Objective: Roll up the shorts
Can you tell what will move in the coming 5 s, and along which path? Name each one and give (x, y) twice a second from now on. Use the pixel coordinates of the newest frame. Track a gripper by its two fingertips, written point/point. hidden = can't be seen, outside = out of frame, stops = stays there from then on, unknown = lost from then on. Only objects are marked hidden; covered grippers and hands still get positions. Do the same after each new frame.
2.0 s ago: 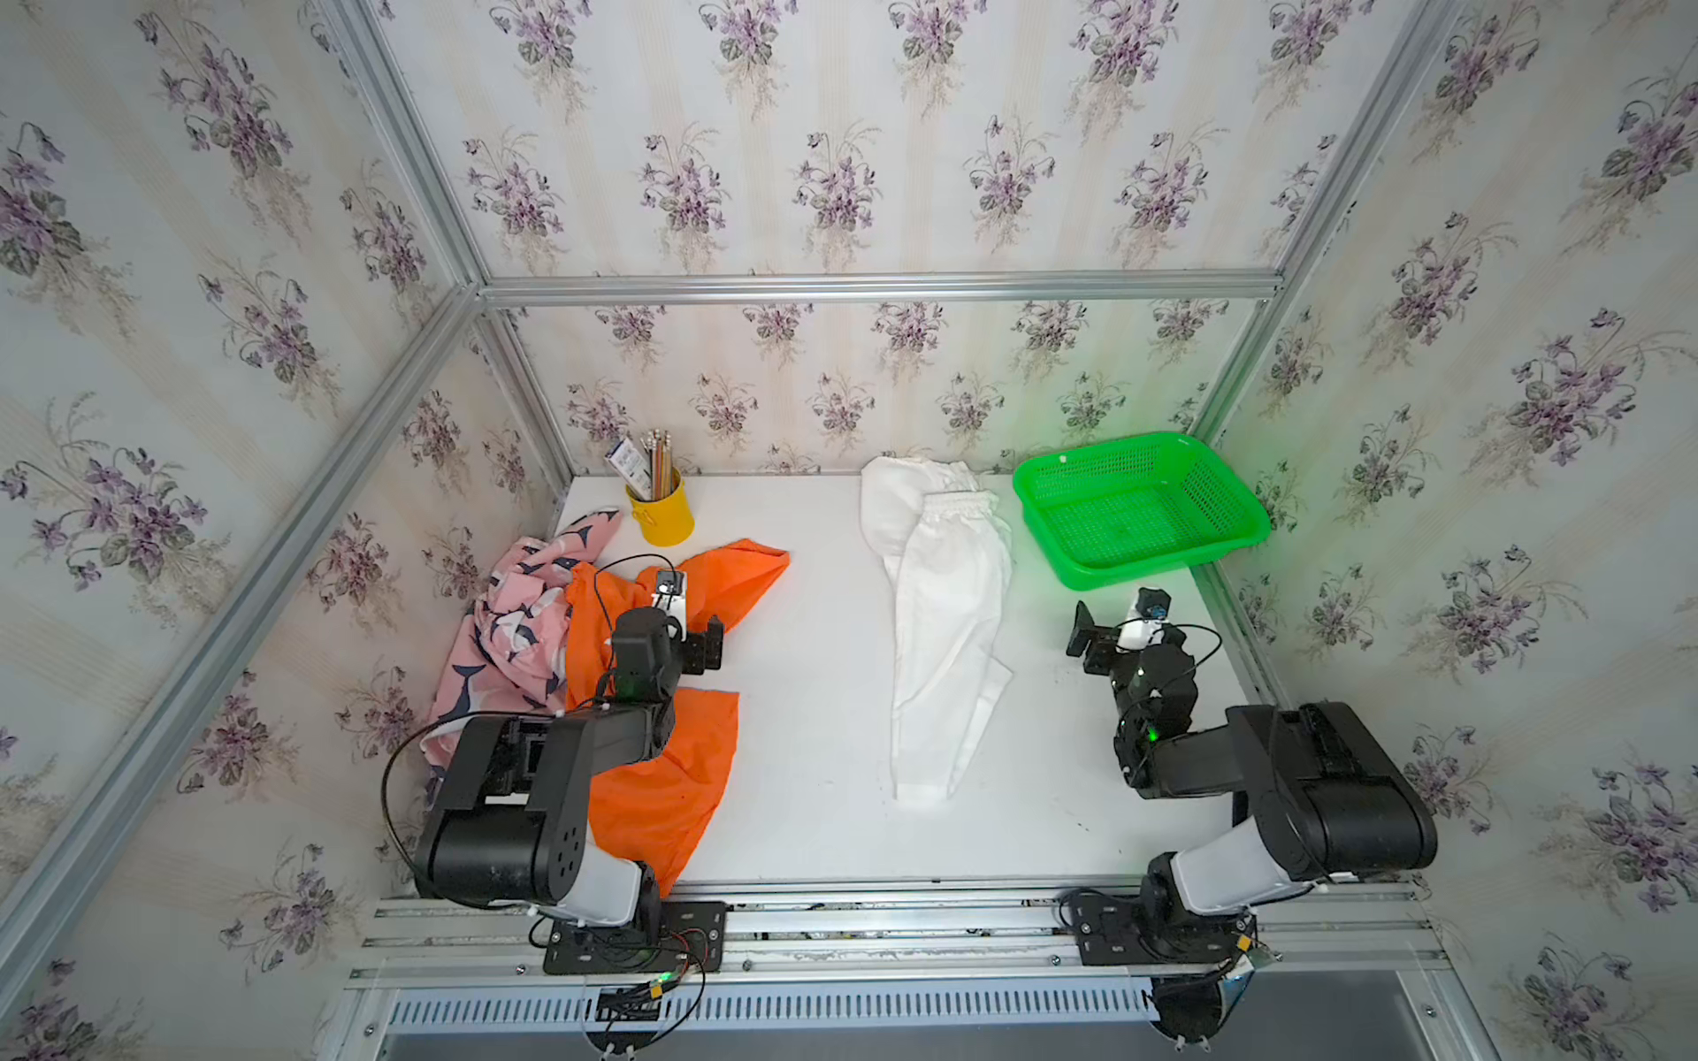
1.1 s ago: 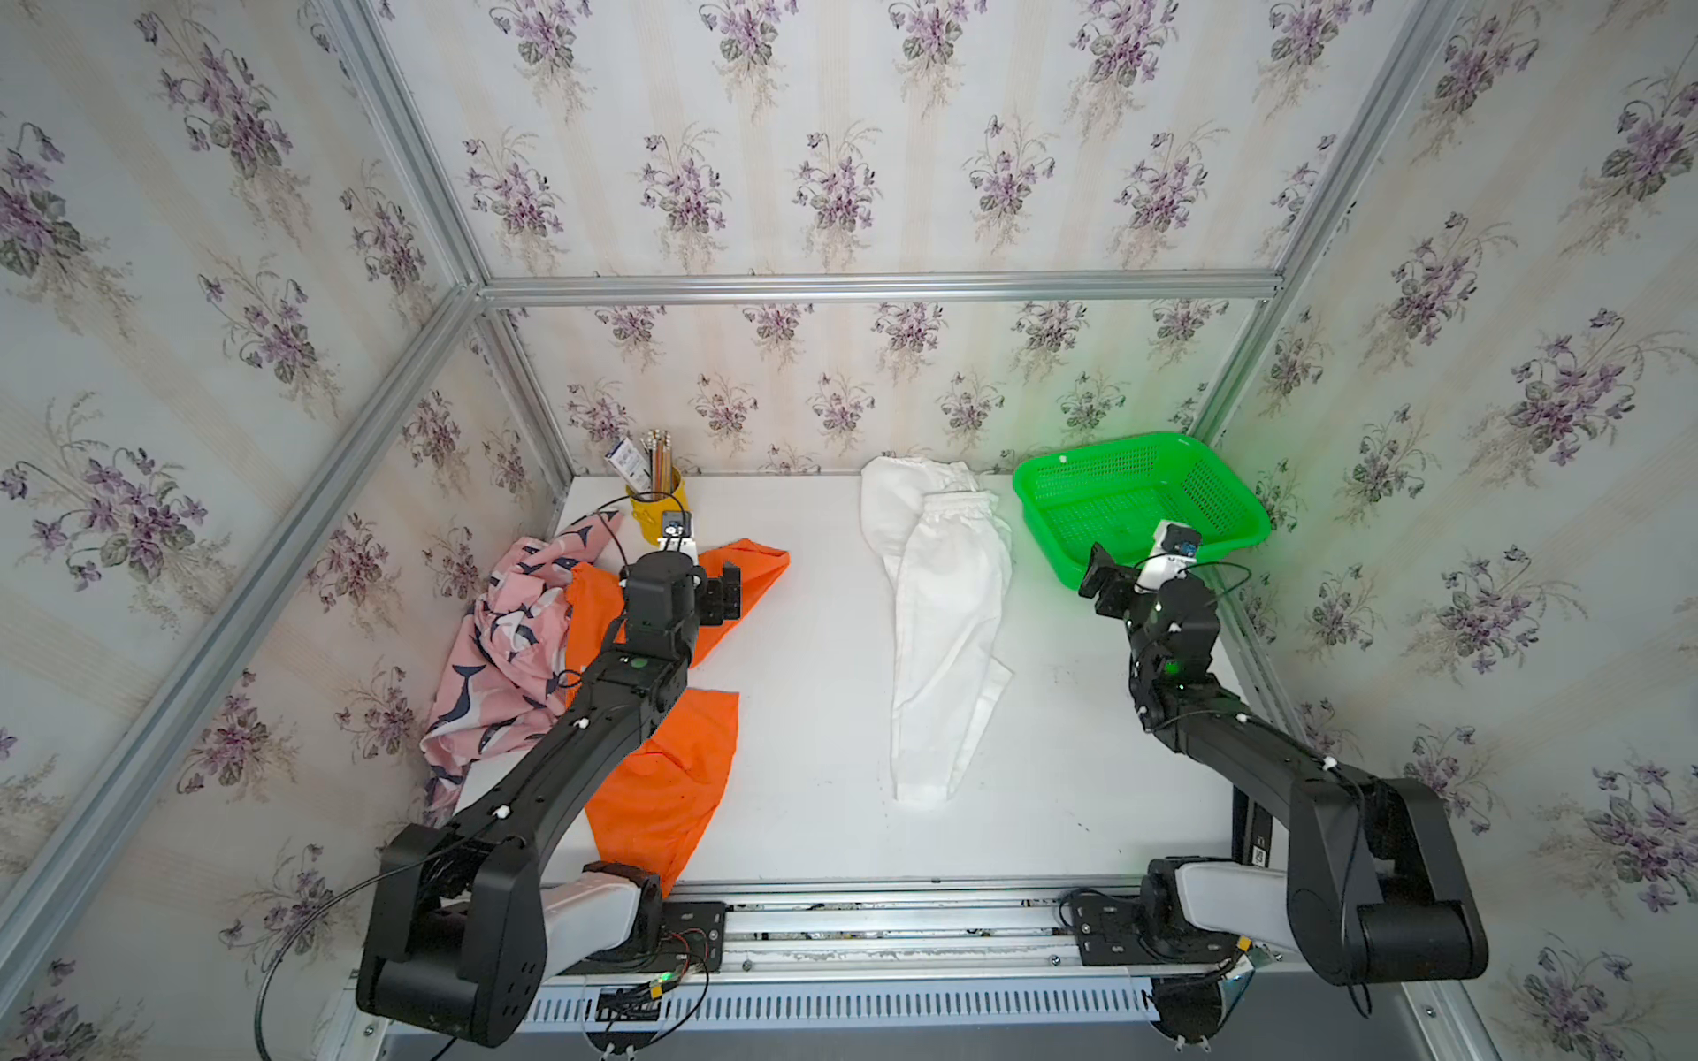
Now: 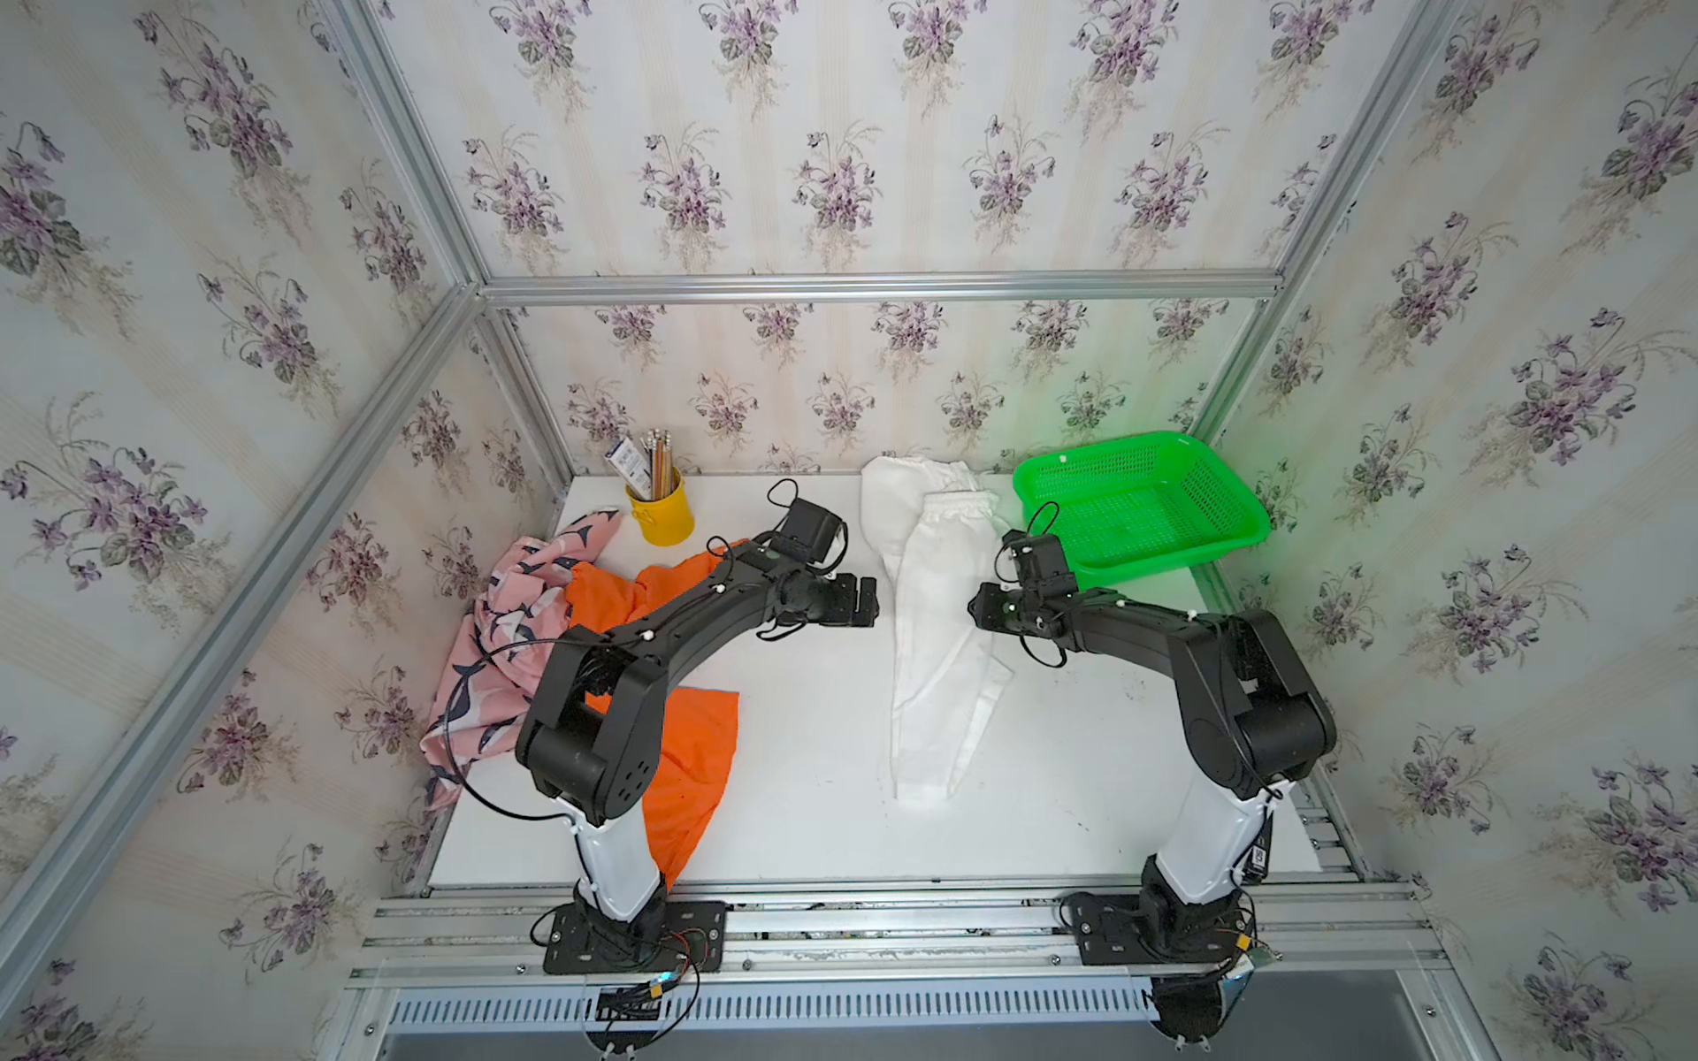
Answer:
white shorts: (942, 613) (914, 657) (925, 689) (933, 641) (945, 505) (894, 557) (873, 637) (872, 640) (870, 613) (866, 581) (849, 626)
robot's left gripper: (819, 611)/(877, 611) (855, 564)/(907, 564) (925, 572)/(962, 571) (943, 565)/(947, 565) (902, 384)/(904, 384) (805, 517)/(807, 517) (765, 660)/(768, 660) (737, 658)/(740, 657) (705, 573)/(708, 573) (669, 600)/(672, 599) (693, 659)/(696, 658)
robot's right gripper: (967, 607)/(981, 609) (964, 689)/(965, 689) (980, 703)/(981, 703) (987, 698)/(988, 698) (1012, 465)/(1013, 465) (979, 509)/(980, 509) (975, 635)/(995, 636) (997, 634)/(1029, 641) (1052, 526)/(1053, 526) (1007, 495)/(1008, 495) (995, 606)/(1022, 612)

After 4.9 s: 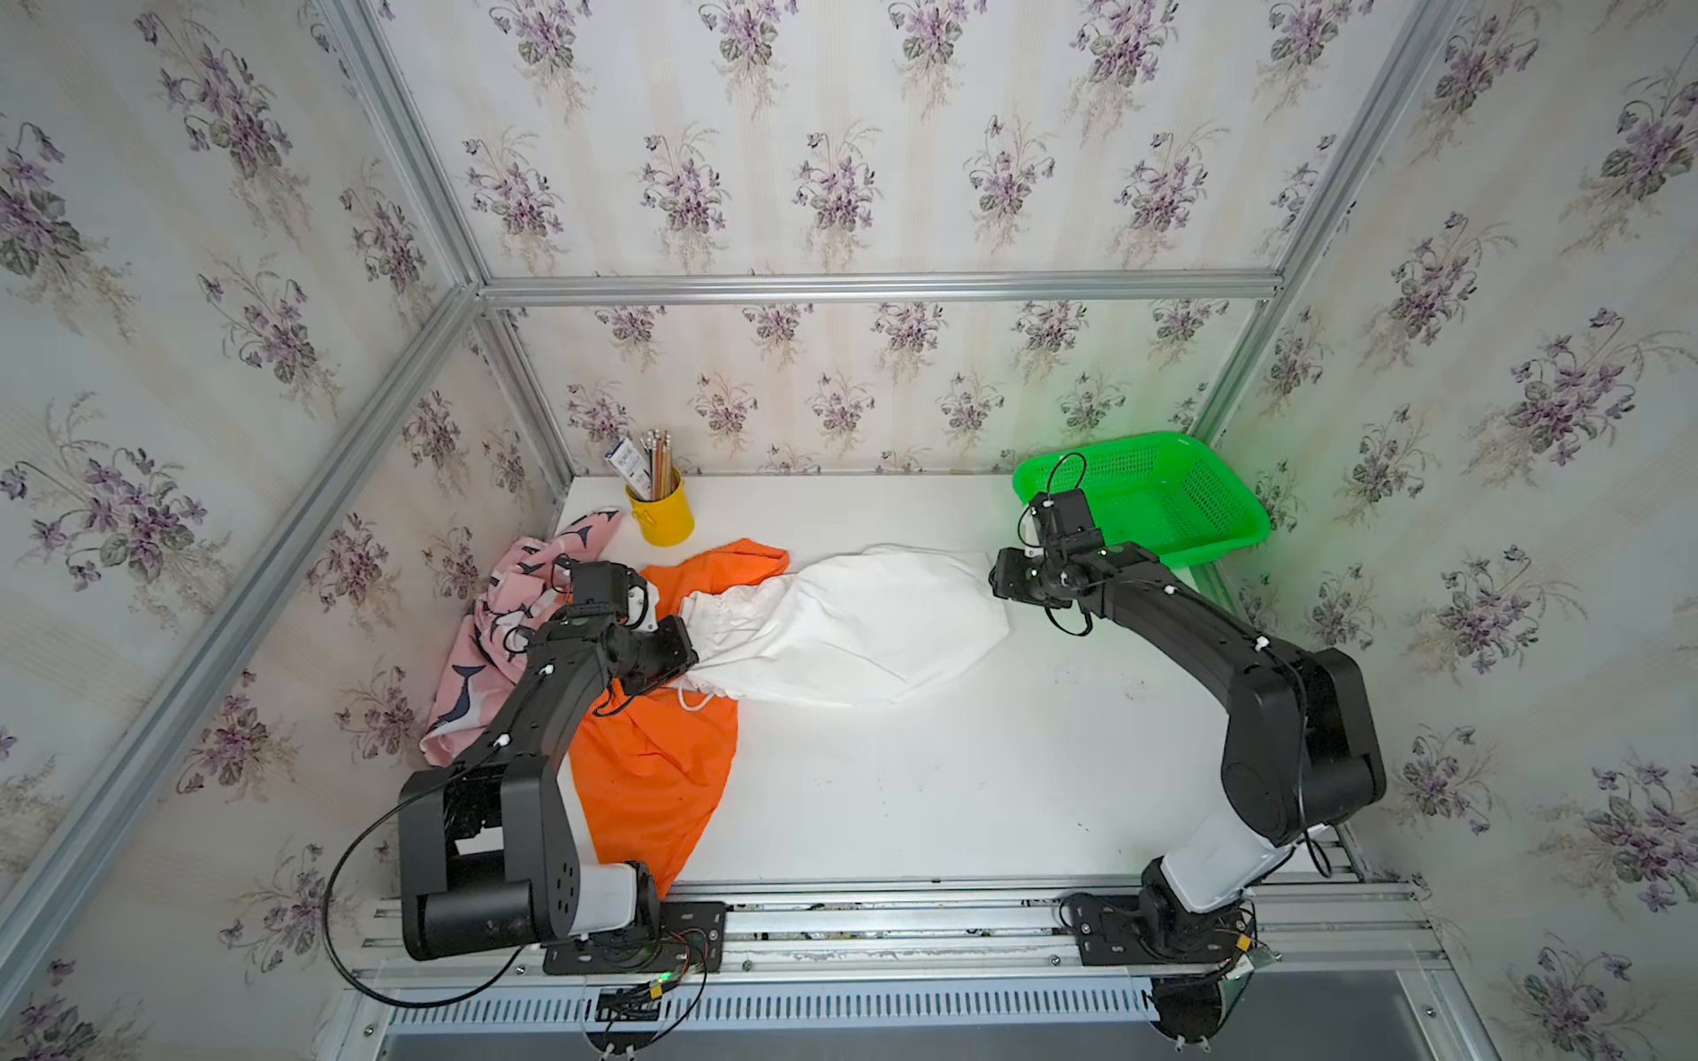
white shorts: (849, 626) (849, 626) (841, 632) (841, 637) (844, 639) (849, 623) (860, 539) (874, 586) (883, 660) stops
robot's left gripper: (694, 659)/(696, 657) (693, 656)/(697, 653) (690, 654)/(699, 649) (680, 685)/(706, 670) (688, 667)/(707, 655) (689, 604)/(692, 602) (625, 479)/(628, 478) (670, 580)/(673, 578) (699, 656)/(702, 655) stops
robot's right gripper: (991, 577)/(1020, 583) (982, 660)/(1004, 664) (954, 636)/(980, 638) (982, 646)/(984, 646) (987, 652)/(989, 652) (1007, 598)/(1009, 598) (1178, 417)/(1181, 417) (1057, 538)/(1059, 539) (1000, 636)/(1025, 640) (1011, 645)/(1039, 652) (1000, 654)/(1027, 667)

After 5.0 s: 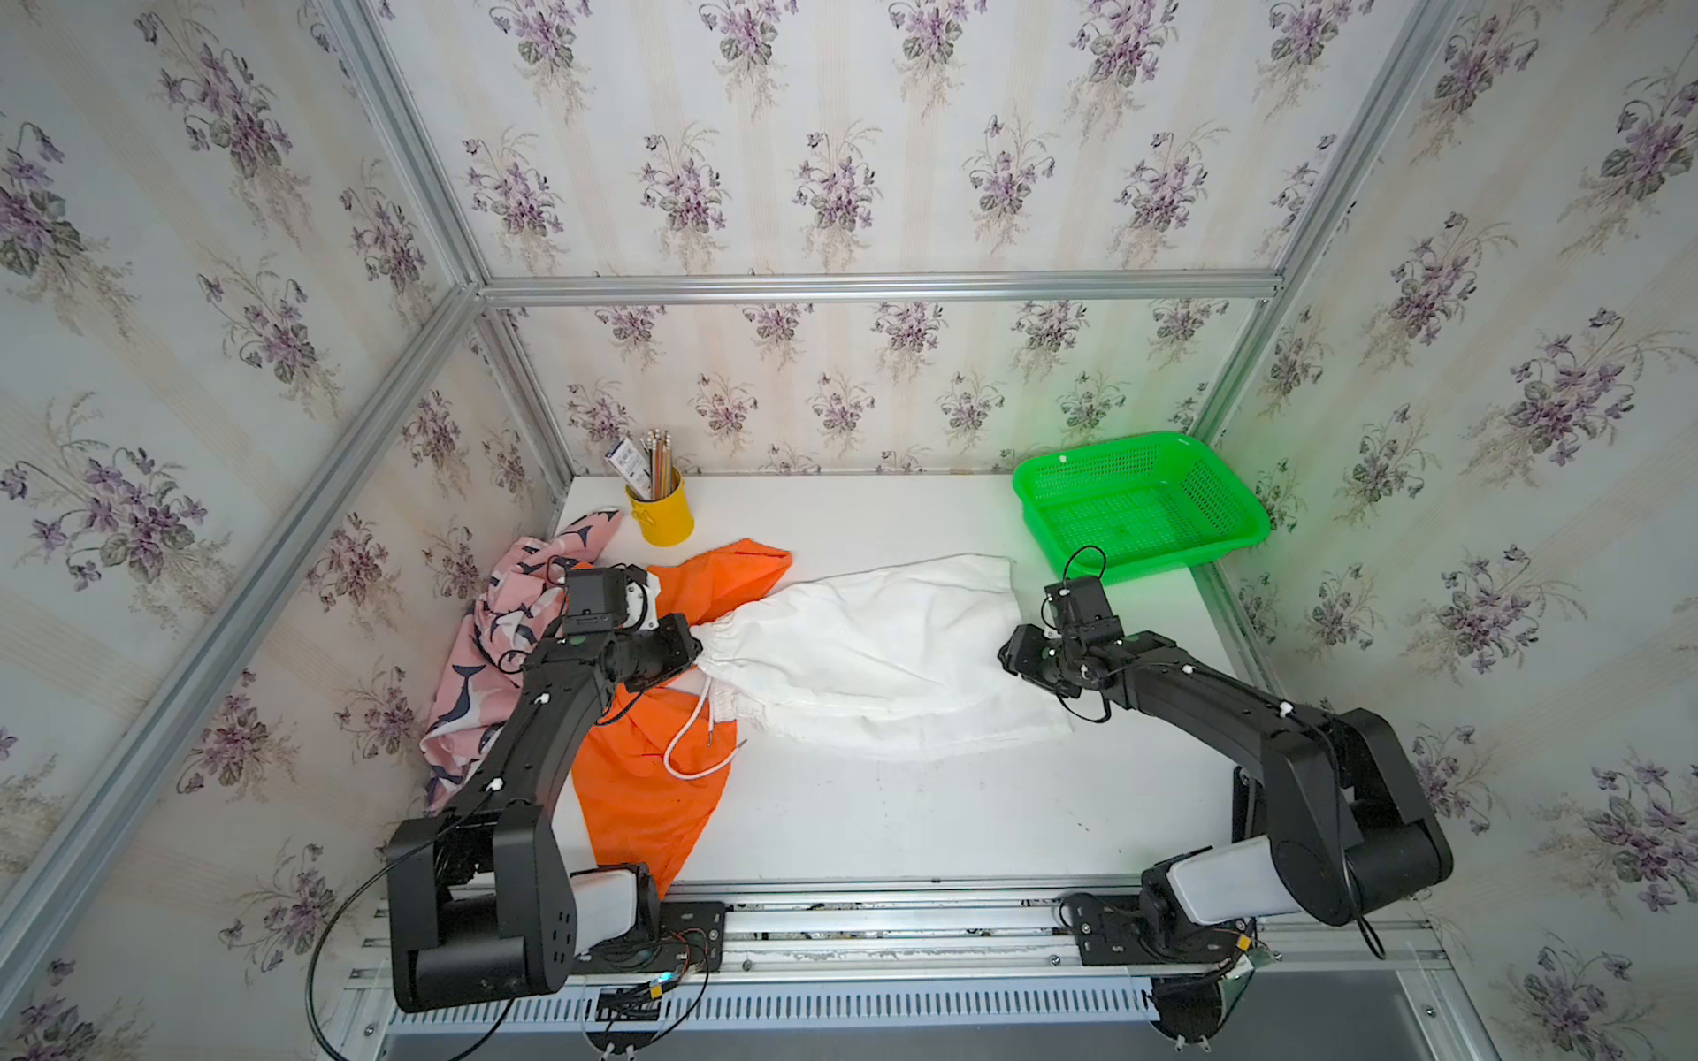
white shorts: (883, 660) (883, 660) (883, 660) (883, 660) (896, 629) (928, 551) (941, 533) (924, 604) (919, 632) (925, 631) (929, 653)
robot's left gripper: (697, 648)/(700, 646) (698, 647)/(700, 645) (700, 646)/(703, 645) (701, 645)/(704, 643) (703, 640)/(705, 639) (659, 532)/(662, 531) (613, 437)/(617, 438) (744, 527)/(747, 526) (762, 520)/(764, 519) (748, 597)/(750, 596) (741, 651)/(746, 649)
robot's right gripper: (1000, 654)/(1027, 667) (987, 645)/(1004, 656) (1006, 667)/(1033, 680) (1012, 684)/(1040, 697) (1015, 669)/(1015, 669) (1094, 493)/(1095, 494) (1381, 316)/(1384, 317) (1126, 378)/(1128, 378) (1068, 432)/(1070, 432) (1069, 589)/(1070, 590) (1077, 682)/(1078, 683)

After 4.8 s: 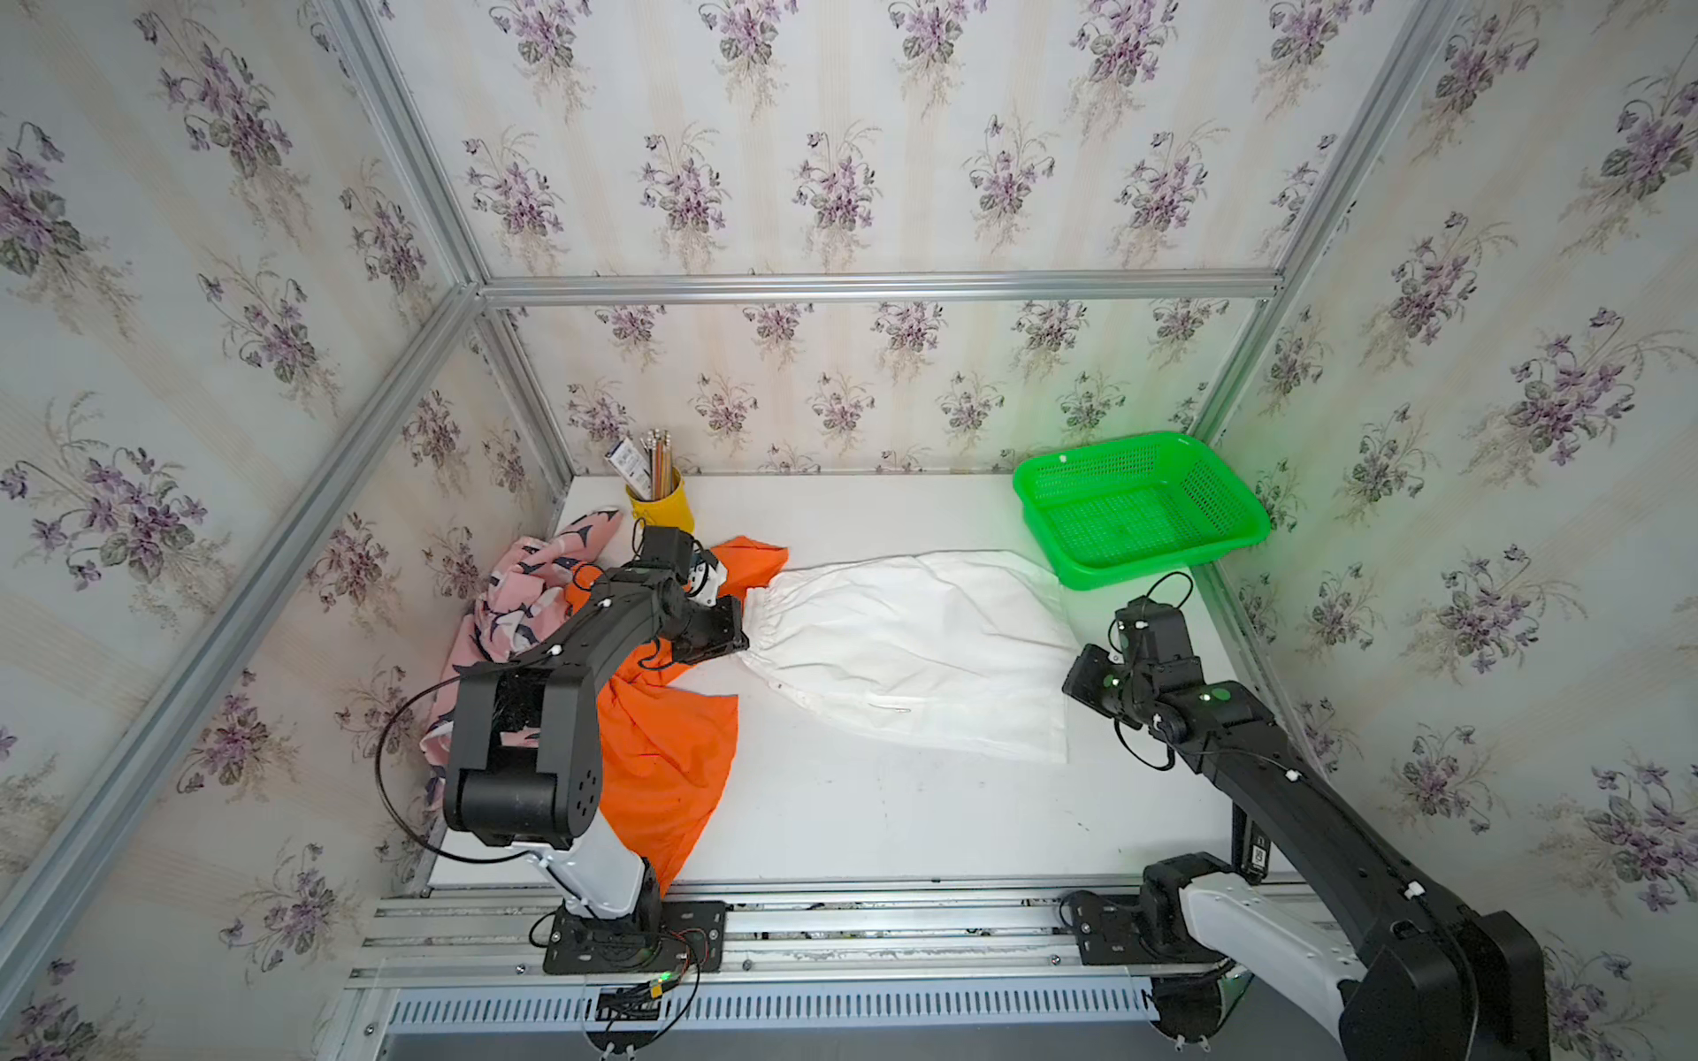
white shorts: (929, 650) (929, 659) (924, 663) (921, 665) (891, 642) (917, 654) stops
robot's left gripper: (745, 644)/(748, 644) (727, 639)/(731, 638) (696, 628)/(728, 619) (778, 592)/(795, 592) (777, 687)/(797, 686) (877, 698)/(904, 701) (866, 756)/(888, 762) (871, 793)/(890, 797) (875, 758)/(911, 789) stops
robot's right gripper: (1072, 673)/(1074, 673) (1087, 690)/(1088, 691) (1071, 721)/(1094, 743) (991, 701)/(1009, 712) (953, 607)/(967, 612) (910, 553)/(922, 555) (987, 702)/(1011, 707) (956, 784)/(978, 793) (948, 752)/(950, 753) stops

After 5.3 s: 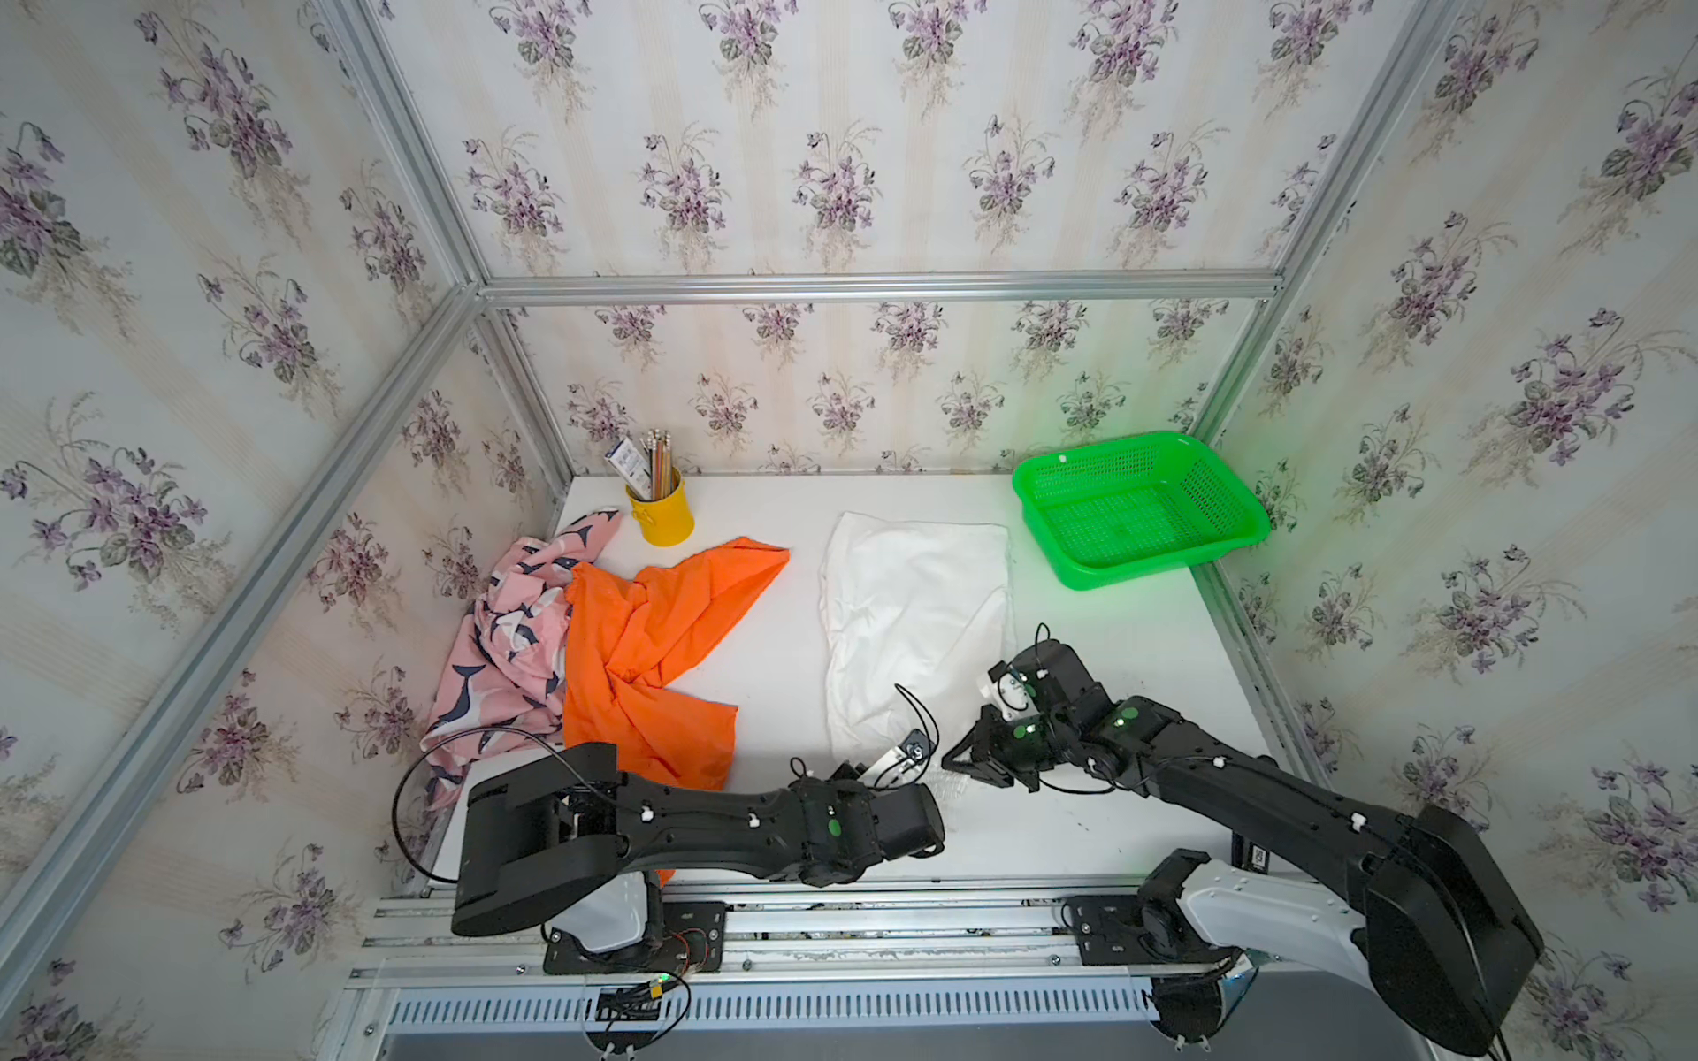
robot's left gripper: (868, 777)/(882, 791) (842, 782)/(883, 814) (828, 771)/(878, 804) (820, 791)/(874, 815) (822, 812)/(864, 831) (826, 781)/(880, 797) (834, 798)/(862, 810) (823, 794)/(863, 802) (862, 790)/(883, 788) (865, 777)/(877, 775) (869, 772)/(881, 768)
robot's right gripper: (943, 765)/(946, 766) (945, 810)/(952, 813) (951, 791)/(951, 792) (946, 798)/(949, 799) (960, 765)/(980, 768) (923, 797)/(925, 797) (905, 799)/(906, 799) (917, 755)/(922, 755) (930, 776)/(931, 776) (907, 781)/(928, 758) (880, 812)/(912, 746)

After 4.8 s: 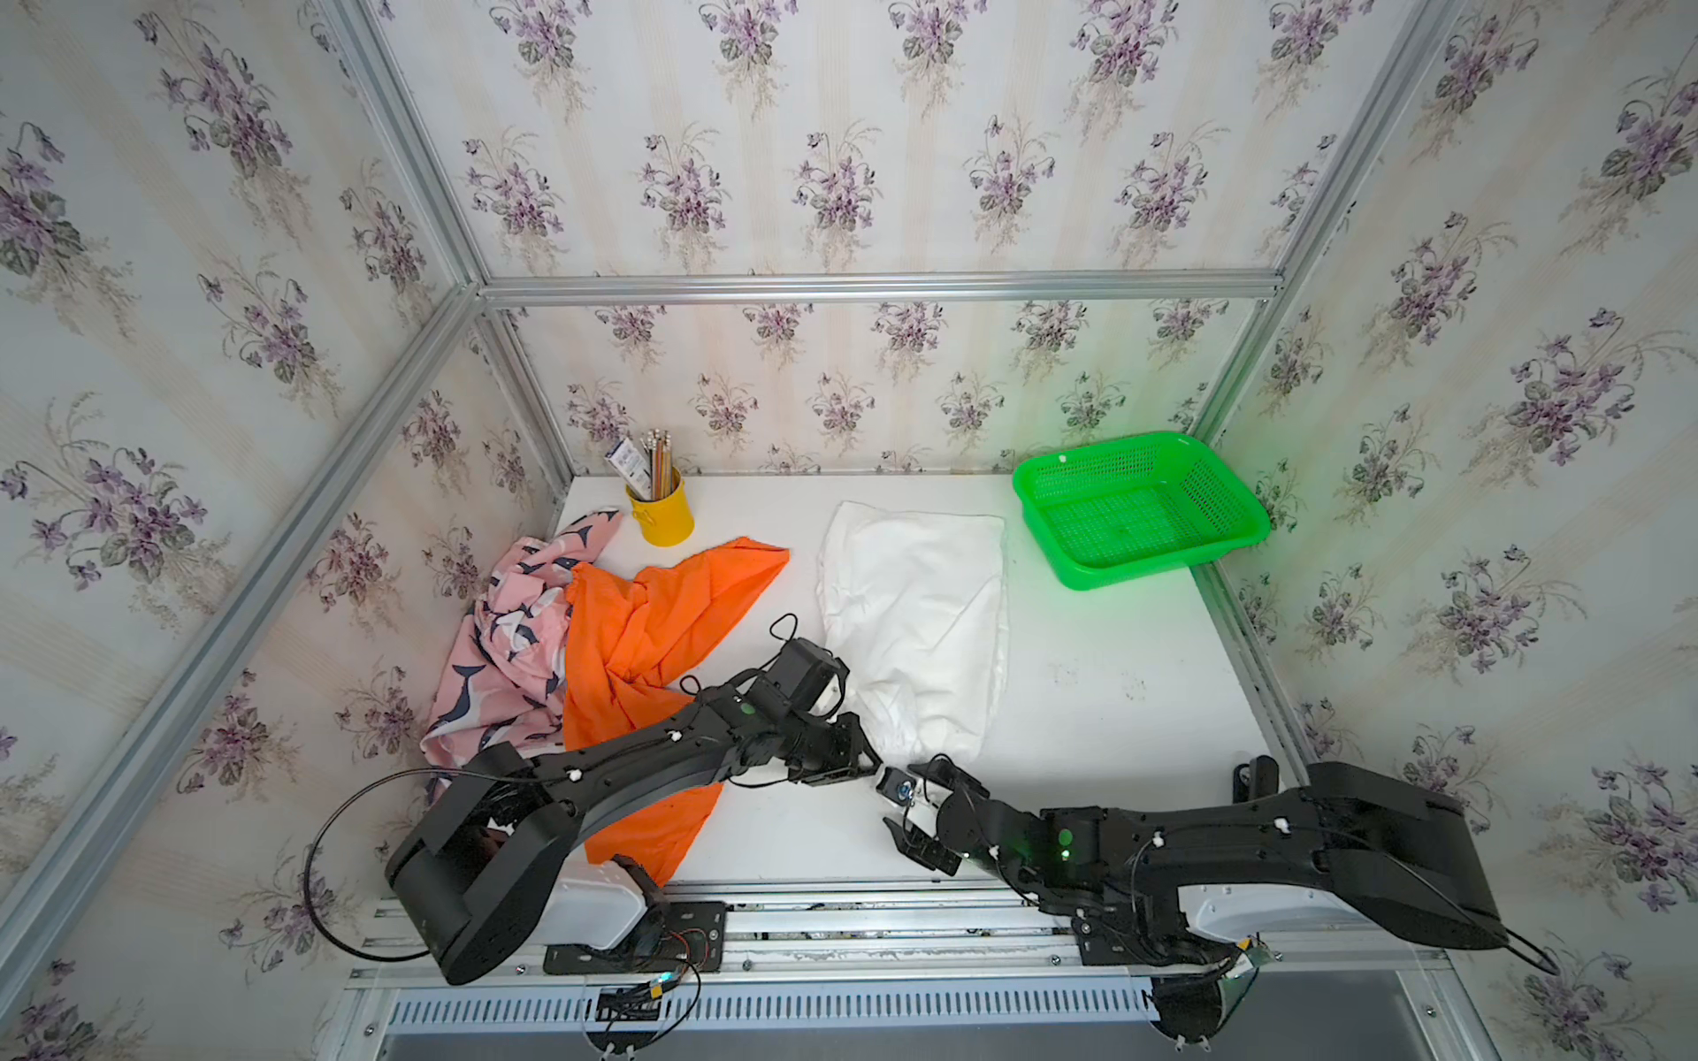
robot's left gripper: (869, 771)/(881, 769) (866, 770)/(878, 766) (855, 767)/(868, 762) (816, 731)/(841, 726) (822, 759)/(841, 760) (788, 718)/(829, 726) (818, 711)/(850, 721) (841, 711)/(850, 713) (793, 712)/(839, 712) (834, 723)/(862, 701) (833, 716)/(846, 707)
robot's right gripper: (887, 815)/(911, 767) (883, 781)/(912, 733) (896, 762)/(900, 756) (885, 769)/(887, 764) (876, 772)/(878, 768) (868, 738)/(870, 735) (868, 725)/(872, 722) (902, 718)/(904, 717) (899, 718)/(901, 717) (896, 719)/(898, 718) (886, 717)/(909, 693)

